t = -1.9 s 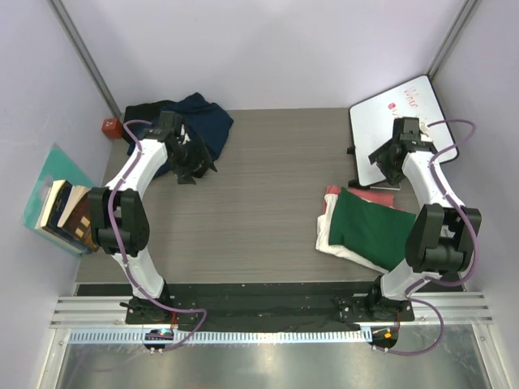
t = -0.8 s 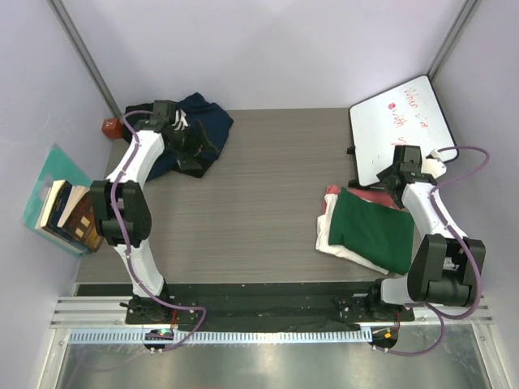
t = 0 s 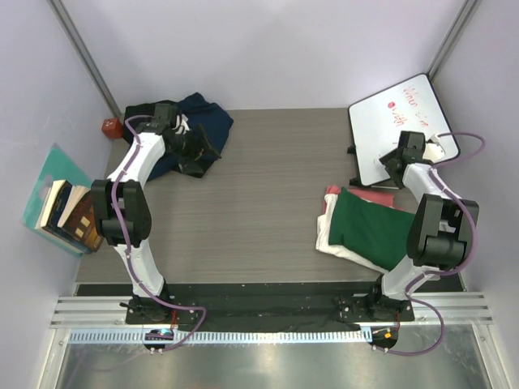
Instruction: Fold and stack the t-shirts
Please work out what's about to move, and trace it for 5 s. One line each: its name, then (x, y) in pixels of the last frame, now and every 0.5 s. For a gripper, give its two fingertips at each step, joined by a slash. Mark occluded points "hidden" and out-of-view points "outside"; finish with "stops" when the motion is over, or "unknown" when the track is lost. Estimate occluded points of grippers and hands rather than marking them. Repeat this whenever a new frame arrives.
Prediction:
stack of folded green, white and red t-shirts: (366, 229) (366, 229) (366, 229) (361, 225) (355, 220) (355, 220) (355, 220) (355, 220) (355, 220) (359, 221) (365, 224)
robot's left gripper: (204, 170)/(220, 156) (203, 173)/(220, 160) (204, 176)/(220, 163) (205, 183)/(222, 171) (206, 183)/(223, 171) (207, 183)/(225, 172) (219, 186)/(236, 175) (279, 215)/(294, 211) (298, 219)/(312, 215) (320, 225)/(333, 221) (332, 232)/(346, 227)
robot's right gripper: (387, 165)/(397, 179) (385, 166)/(390, 176) (371, 175)/(380, 183) (318, 182)/(318, 182) (313, 173)/(326, 175) (349, 133)/(366, 142) (391, 156)/(408, 173) (411, 139)/(429, 158) (409, 143)/(428, 162) (406, 159)/(427, 177) (402, 166)/(423, 185)

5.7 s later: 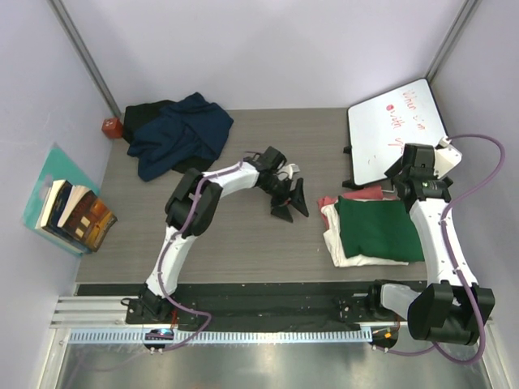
whiteboard with red writing: (400, 131) (399, 130) (399, 131) (398, 127) (397, 115) (390, 109) (378, 107) (363, 109) (338, 109) (292, 120) (287, 122)
wire easel stand with black feet: (371, 166) (371, 166) (371, 166) (368, 166) (346, 165) stops
robot's left gripper: (293, 221)/(308, 216) (269, 219)/(284, 214) (269, 220)/(283, 215) (269, 223)/(284, 217) (274, 227)/(288, 221) (273, 226)/(288, 219) (275, 219)/(290, 213) (273, 215)/(287, 209) (272, 214)/(286, 208) (272, 214)/(286, 207) (274, 217)/(289, 211)
robot's right gripper: (399, 175)/(420, 194) (387, 179)/(406, 198) (388, 168)/(406, 185) (387, 163)/(392, 170) (383, 140)/(384, 141) (369, 127)/(371, 129) (357, 116)/(361, 119) (341, 123)/(347, 126) (317, 120)/(325, 122) (290, 144)/(296, 143) (315, 152)/(316, 152)

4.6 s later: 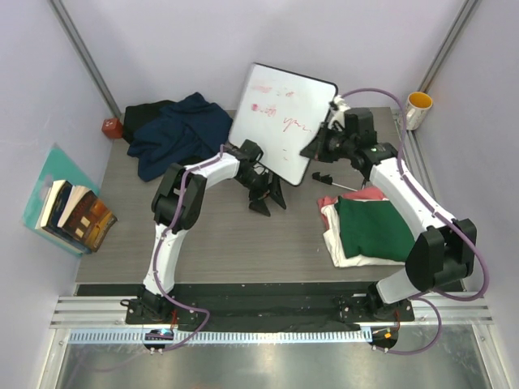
whiteboard with red writing: (283, 122) (288, 122) (282, 116) (281, 108) (279, 89) (289, 110) (286, 137) stops
robot's left gripper: (271, 214)/(285, 208) (275, 217)/(290, 210) (272, 224)/(287, 219) (267, 224)/(283, 219) (269, 210)/(285, 205) (268, 210)/(284, 205) (265, 211)/(281, 206) (263, 210)/(280, 205) (253, 209)/(269, 203) (227, 217)/(244, 209) (223, 214)/(239, 205)
robot's right gripper: (302, 153)/(303, 153) (315, 149)/(316, 149) (312, 140)/(313, 140) (317, 135)/(320, 135) (328, 97)/(335, 95) (369, 110)/(370, 110) (359, 123)/(361, 123) (347, 119)/(360, 120) (303, 161)/(316, 161) (279, 184)/(291, 183) (283, 198)/(295, 196)

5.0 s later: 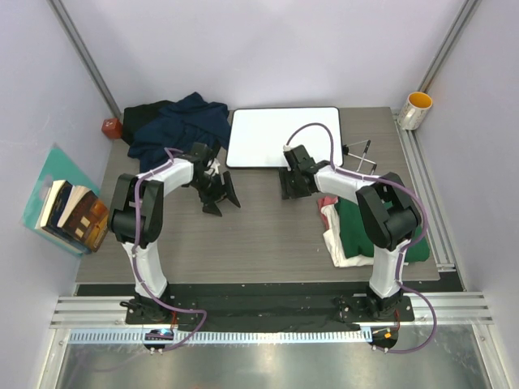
robot's left gripper: (223, 214)/(239, 206) (223, 215)/(239, 206) (223, 217)/(239, 208) (222, 212)/(238, 203) (219, 208)/(236, 200) (219, 208)/(236, 200) (219, 205)/(236, 196) (217, 211)/(235, 201) (219, 210)/(236, 200) (220, 205)/(237, 194) (220, 207)/(235, 195)
robot's right gripper: (283, 197)/(295, 196) (279, 199)/(291, 197) (275, 176)/(288, 175) (275, 168)/(286, 167) (273, 167)/(284, 165) (274, 167)/(285, 166) (275, 166)/(286, 165) (272, 167)/(286, 165) (315, 140)/(329, 148) (295, 174)/(300, 189) (277, 154)/(278, 171)

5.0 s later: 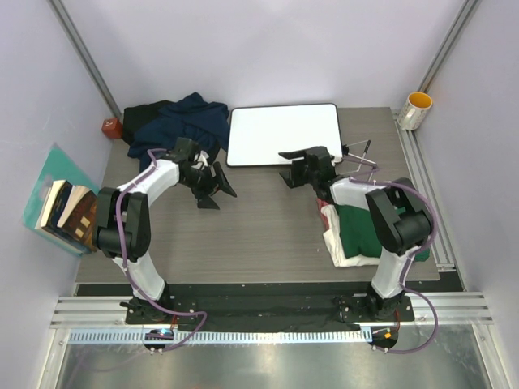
whiteboard with red writing: (284, 135) (284, 135) (283, 133) (282, 131) (285, 105) (284, 91) (283, 86) (282, 79) stops
robot's left gripper: (220, 207)/(235, 195) (215, 205)/(230, 193) (213, 206)/(228, 194) (212, 207)/(227, 195) (213, 207)/(228, 195) (213, 208)/(228, 196) (213, 211)/(228, 198) (210, 216)/(226, 204) (213, 215)/(229, 202) (268, 181)/(283, 172) (300, 184)/(312, 176)
robot's right gripper: (280, 155)/(281, 173) (267, 158)/(266, 175) (266, 153)/(264, 167) (261, 157)/(261, 159) (258, 128)/(258, 131) (259, 76)/(259, 80) (274, 62)/(270, 73) (314, 72)/(310, 83) (313, 78)/(309, 87) (324, 81)/(320, 91) (321, 82)/(317, 92)

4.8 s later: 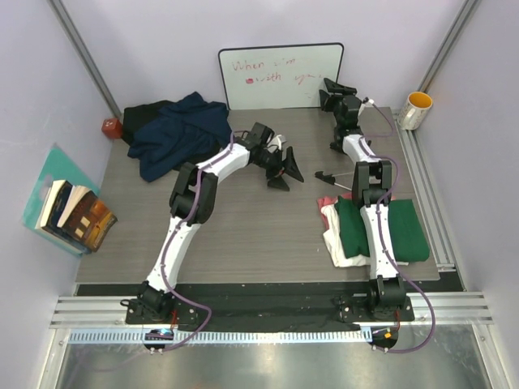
wire easel stand with black feet: (349, 166) (349, 166) (349, 166) (349, 166) (349, 166) (349, 166) (349, 162) (349, 154) stops
robot's left gripper: (291, 189)/(304, 181) (310, 179)/(321, 170) (312, 176)/(323, 168) (308, 179)/(323, 174) (324, 166)/(336, 160) (330, 179)/(340, 172) (332, 178)/(343, 171) (337, 170)/(346, 162) (324, 164)/(334, 156) (315, 157)/(325, 148) (312, 157)/(322, 149)
robot's right gripper: (323, 81)/(319, 91) (319, 82)/(315, 92) (318, 87)/(313, 97) (319, 83)/(313, 93) (319, 82)/(313, 92) (319, 82)/(313, 92) (320, 84)/(314, 94) (323, 80)/(316, 89) (349, 62)/(341, 72) (355, 72)/(350, 82) (388, 75)/(385, 86)

